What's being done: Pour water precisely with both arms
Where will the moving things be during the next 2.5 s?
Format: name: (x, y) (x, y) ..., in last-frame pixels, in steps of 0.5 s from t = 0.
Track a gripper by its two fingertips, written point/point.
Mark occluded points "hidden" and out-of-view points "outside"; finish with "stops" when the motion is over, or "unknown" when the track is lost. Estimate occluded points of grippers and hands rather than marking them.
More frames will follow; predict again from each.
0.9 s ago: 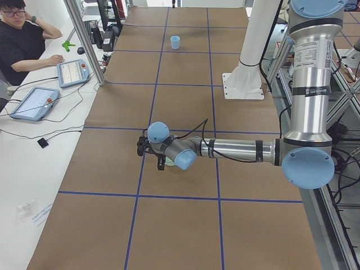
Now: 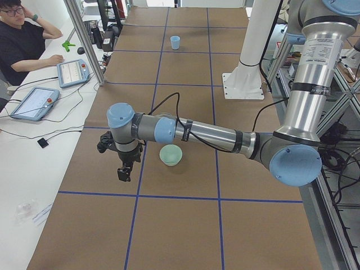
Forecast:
robot's left gripper: (130, 179)/(139, 162) (138, 192)/(146, 173) (146, 193)/(152, 173) stops
robot's right gripper: (177, 9)/(176, 4) (180, 9)/(180, 4) (183, 5)/(184, 1) stops

